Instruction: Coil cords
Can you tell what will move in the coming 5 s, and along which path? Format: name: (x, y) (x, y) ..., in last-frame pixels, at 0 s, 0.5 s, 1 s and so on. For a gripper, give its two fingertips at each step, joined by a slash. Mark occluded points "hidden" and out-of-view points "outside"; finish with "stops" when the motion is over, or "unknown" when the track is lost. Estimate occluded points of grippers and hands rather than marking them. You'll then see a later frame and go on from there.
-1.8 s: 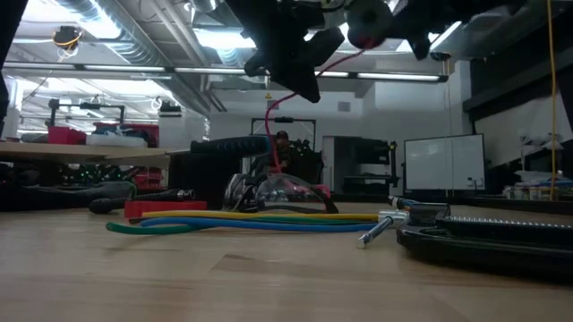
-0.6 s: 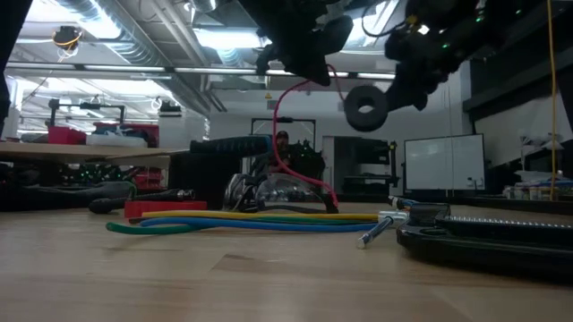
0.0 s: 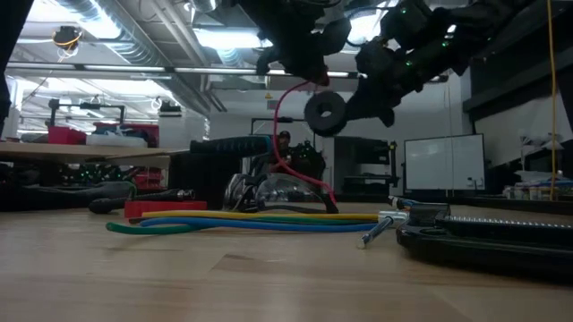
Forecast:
red cord: (286, 138) (281, 134) (284, 125) (285, 120) (274, 115) (276, 104) (278, 93) (279, 85) (279, 83) (278, 81) (281, 55)
dark grey spool: (326, 114) (315, 97) (312, 86) (309, 79) (304, 72) (302, 63) (301, 54) (300, 46) (301, 41) stops
robot's left gripper: (326, 83)/(326, 83) (334, 75)/(334, 75) (336, 71)/(336, 71) (339, 65)/(339, 65) (324, 52)/(324, 52) (323, 28)/(323, 28) (323, 21)/(323, 21) (328, 8)/(328, 8) (336, 9)/(336, 9) (334, 15)/(334, 15) (333, 15)/(336, 15)
robot's right gripper: (337, 119)/(337, 119) (327, 104)/(327, 104) (323, 88)/(323, 88) (318, 82)/(318, 82) (316, 75)/(316, 75) (314, 62)/(314, 62) (312, 57)/(312, 57) (312, 59)/(312, 59) (312, 54)/(312, 54) (312, 49)/(312, 49) (312, 48)/(312, 49)

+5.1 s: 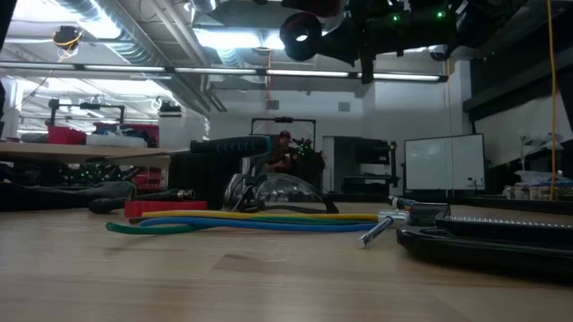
red cord: (282, 49) (260, 5) (276, 14) (385, 41) (349, 63) (355, 65) (361, 66) (374, 63) (381, 63) (389, 64) (381, 68)
dark grey spool: (301, 37) (302, 31) (303, 20) (304, 11) (305, 4) hidden hidden hidden hidden hidden hidden
robot's left gripper: (332, 13)/(338, 13) outside outside outside outside outside (299, 20)/(317, 17) (319, 39)/(338, 33) (337, 42)/(356, 35) (341, 38)/(360, 30) (366, 20)/(385, 6)
robot's right gripper: (312, 48)/(312, 48) (312, 44)/(312, 45) (313, 31)/(313, 31) (313, 22)/(313, 22) (314, 9)/(314, 9) outside outside outside outside stops

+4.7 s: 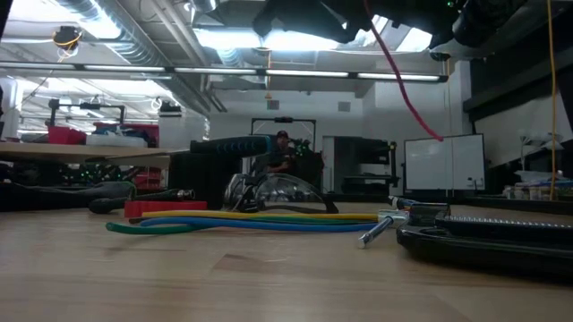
red cord: (394, 64) (372, 71) (351, 77) (335, 81) (313, 87) (278, 81) (260, 69) (270, 79) (285, 92) (293, 88) (301, 83)
dark grey spool: hidden hidden hidden hidden hidden (310, 1) (310, 15) (310, 55) (309, 78) (306, 63) (303, 48)
robot's left gripper: (348, 38)/(367, 28) (366, 21)/(383, 9) (362, 30)/(363, 30) (336, 55)/(336, 55) (311, 81)/(311, 81) (272, 86)/(272, 86) (250, 59)/(250, 59) (246, 65)/(246, 65) (299, 49)/(299, 49) (337, 53)/(337, 53) (331, 63)/(331, 63)
robot's right gripper: outside outside outside outside outside outside (314, 28)/(314, 28) (321, 70)/(321, 70) (321, 95)/(321, 95) (316, 76)/(316, 76) (311, 57)/(311, 57)

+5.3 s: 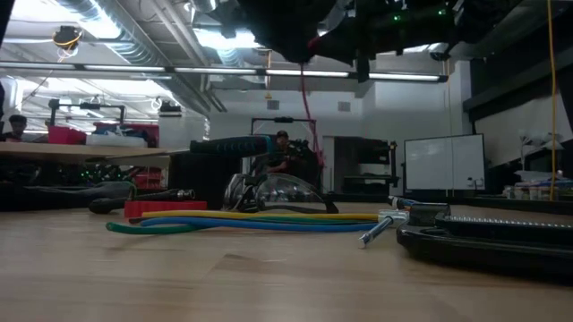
red cord: (306, 80) (297, 69) (288, 58) (284, 52) (345, 26) (387, 17) (389, 29) (411, 31) (406, 39) (399, 43) (380, 38)
dark grey spool: (301, 39) (302, 23) (303, 7) (307, 6) hidden hidden hidden hidden hidden hidden hidden
robot's left gripper: (306, 61)/(306, 61) (296, 47)/(296, 47) (291, 51)/(294, 52) (285, 61)/(297, 62) (250, 77)/(260, 78) (263, 62)/(273, 61) (303, 41)/(314, 36) (346, 48)/(356, 39) (348, 58)/(355, 47) (366, 46)/(372, 32) (364, 46)/(370, 33)
robot's right gripper: (308, 50)/(308, 50) (307, 6)/(307, 6) (310, 13)/(310, 13) (311, 6)/(311, 6) outside outside outside outside outside outside outside

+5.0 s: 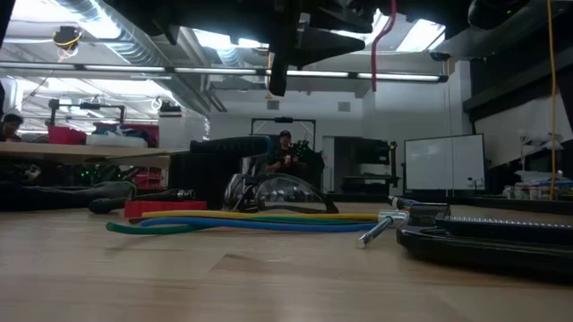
red cord: (380, 38) (373, 27) (372, 25) (365, 25) (364, 27) (361, 58) (349, 82) (333, 90) (333, 84) (328, 82) (321, 82)
dark grey spool: hidden hidden hidden hidden hidden hidden (341, 31) (346, 62) (349, 87) (348, 81) (346, 68)
robot's left gripper: (364, 46)/(370, 33) (363, 46)/(369, 34) (369, 28)/(374, 14) (371, 25)/(376, 12) (369, 39)/(370, 38) (352, 81)/(352, 81) (314, 115)/(314, 115) (284, 74)/(284, 74) (289, 66)/(289, 66) (301, 49)/(301, 49) (281, 80)/(281, 80)
robot's right gripper: outside outside outside outside outside outside (349, 46)/(349, 46) (350, 74)/(350, 74) (355, 94)/(355, 94) (347, 86)/(347, 86) (342, 49)/(342, 49)

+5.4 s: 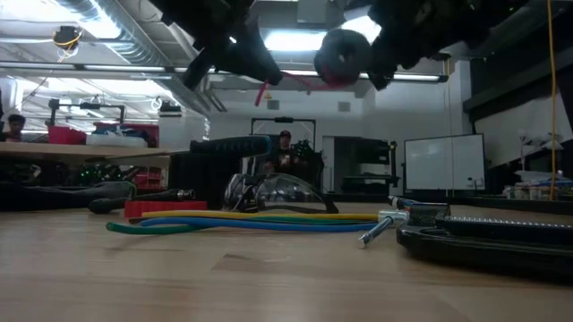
red cord: (315, 82) (319, 97) (318, 70) (299, 64) (279, 54) (286, 45) (288, 38) (282, 34) (284, 33) (288, 35) (290, 40)
dark grey spool: (344, 57) (349, 98) (333, 80) (294, 69) (272, 55) (276, 35) (281, 19) (288, 10) (298, 11) (305, 16) (308, 26)
robot's left gripper: (279, 80)/(279, 80) (290, 63)/(290, 63) (314, 30)/(314, 30) (317, 21)/(317, 21) (322, 30)/(322, 30) (310, 42)/(310, 42) (295, 50)/(295, 50) (286, 45)/(286, 45) (282, 35)/(282, 35) stops
robot's right gripper: (348, 66)/(348, 66) (357, 105)/(357, 105) (343, 89)/(343, 89) (306, 79)/(306, 79) (282, 63)/(282, 64) (286, 46)/(286, 46) (286, 28)/(286, 29) (290, 22)/(290, 22) (306, 45)/(306, 45) (310, 51)/(310, 51) (314, 59)/(314, 60)

